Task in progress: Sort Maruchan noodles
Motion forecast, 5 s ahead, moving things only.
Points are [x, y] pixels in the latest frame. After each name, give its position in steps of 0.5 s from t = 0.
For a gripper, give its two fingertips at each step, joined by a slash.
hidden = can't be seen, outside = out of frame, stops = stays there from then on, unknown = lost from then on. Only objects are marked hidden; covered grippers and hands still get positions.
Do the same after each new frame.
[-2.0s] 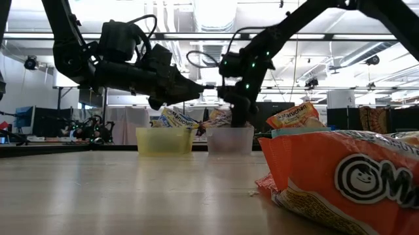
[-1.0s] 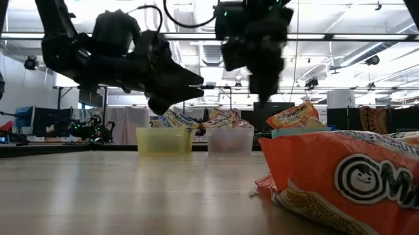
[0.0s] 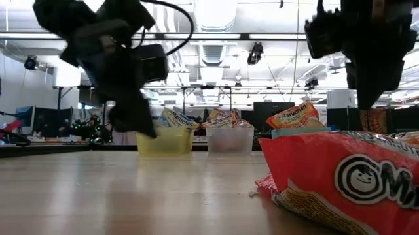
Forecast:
robot's left gripper: [154, 136]/[151, 120] [157, 109]/[151, 97] [167, 110]/[161, 96] [186, 92]/[186, 79] [199, 72]/[199, 60] [201, 73]/[200, 61] [201, 74]/[202, 63] [224, 115]/[230, 109] [247, 137]/[254, 133] [267, 142]/[275, 140] [273, 151]/[281, 149]
robot's right gripper: [366, 110]/[366, 110] [384, 130]/[384, 130] [416, 123]/outside outside outside [396, 154]/[401, 159] [354, 134]/[348, 139] [376, 128]/[386, 136] [391, 128]/[407, 137] [411, 141]/outside [394, 156]/[410, 163]

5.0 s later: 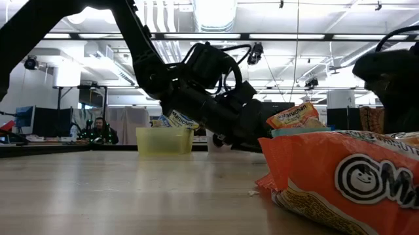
robot's left gripper: [273, 151]/[281, 149] [272, 149]/[280, 146] [277, 119]/[285, 113] [282, 115]/[290, 108] [287, 113]/[295, 105] [291, 113]/[300, 105] [283, 136]/[292, 133] [292, 136]/[301, 131] [289, 142]/[298, 138] [301, 160]/[312, 157] [314, 153]/[325, 151]
robot's right gripper: [394, 156]/[410, 163] [388, 116]/[396, 125] [315, 21]/[318, 28] [313, 23]/[317, 29] [307, 44]/[311, 51] [329, 77]/[337, 87] [347, 114]/[368, 125] [362, 135]/[384, 147] [366, 149]/[387, 163] [366, 152]/[387, 165] [352, 151]/[369, 163]

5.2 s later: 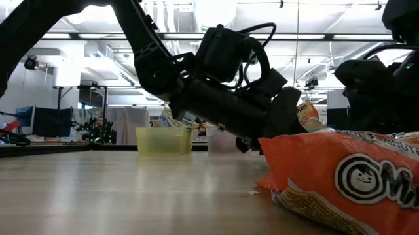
blue soy sauce ramen packet: hidden hidden [344, 135] [317, 120] [284, 100] [282, 103] [286, 105] [284, 97] [280, 87] [276, 83] [273, 82]
robot's left gripper: [314, 153]/[325, 151] [313, 155]/[324, 152] [313, 146]/[322, 141] [274, 121]/[279, 116] [220, 118]/[225, 113] [228, 84]/[229, 74] [239, 65]/[243, 56] [249, 67]/[256, 61] [255, 65]/[262, 62] [252, 76]/[260, 71] [252, 79]/[256, 77]
robot's right gripper: [345, 155]/[361, 167] [353, 157]/[362, 164] [358, 144]/[360, 147] [347, 135]/[348, 137] [290, 91]/[291, 91] [289, 88]/[289, 88] [294, 90]/[292, 90] [286, 76]/[285, 75] [287, 70]/[285, 69] [262, 63]/[260, 62] [267, 63]/[265, 62]

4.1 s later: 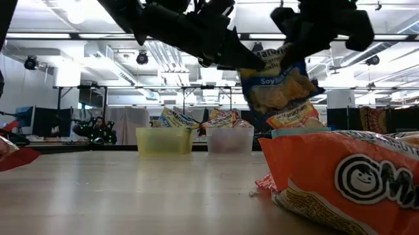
blue soy sauce ramen packet: [279, 85] [276, 83] [272, 81] [265, 81] [239, 88] [214, 96] [193, 108] [173, 120] [170, 127] stops
robot's left gripper: [256, 67]/[263, 65] [252, 78]/[259, 73] [252, 79]/[255, 77] [253, 80]/[254, 79] [240, 98]/[241, 98] [203, 93]/[203, 93] [170, 96]/[170, 96] [165, 112]/[166, 112] [165, 128]/[166, 128] [162, 126]/[165, 130] [166, 119]/[170, 123]
robot's right gripper: [281, 67]/[280, 66] [261, 60]/[259, 60] [268, 62]/[266, 62] [280, 59]/[277, 60] [288, 55]/[284, 56] [303, 62]/[300, 64] [323, 93]/[319, 93] [317, 92]/[314, 91] [314, 91]/[312, 90] [310, 90]/[308, 88] [302, 86]/[300, 85]

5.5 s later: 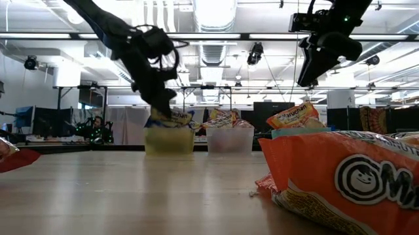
dark red ramen packet: [8, 155] [8, 155] [8, 155] [8, 155] [8, 156] [11, 156] [14, 157] [12, 163] [50, 160] [113, 153] [156, 150]
robot's left gripper: [165, 114]/[170, 117] [165, 95]/[169, 95] [138, 72]/[141, 59] [18, 89]/[16, 66] outside outside outside outside [2, 154]/[19, 136] [119, 137]/[138, 133] [169, 117]/[189, 113]

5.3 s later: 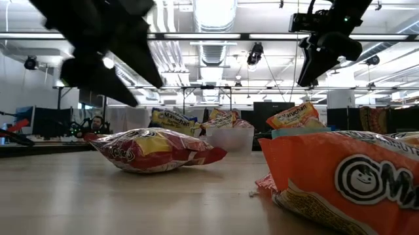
dark red ramen packet: [156, 150] [156, 150] [157, 150] [162, 149] [169, 145] [177, 124] [193, 97] [217, 89] [225, 105] [230, 112] [233, 116]
robot's left gripper: [140, 104]/[162, 87] [91, 121]/[133, 90] [98, 157]/[145, 125] [129, 165]/[165, 134] [142, 153]/[159, 143] [150, 125]/[158, 121] [188, 89]/[191, 91] [216, 76]/[219, 78] [220, 102]/[222, 104] [234, 115]/[236, 118] [229, 118]/[231, 121]
robot's right gripper: [302, 86]/[300, 85] [301, 86]/[299, 85] [299, 85]/[298, 84] [299, 85]/[297, 84] [298, 84]/[297, 84] [297, 84]/[296, 83] [296, 84]/[295, 82] stops

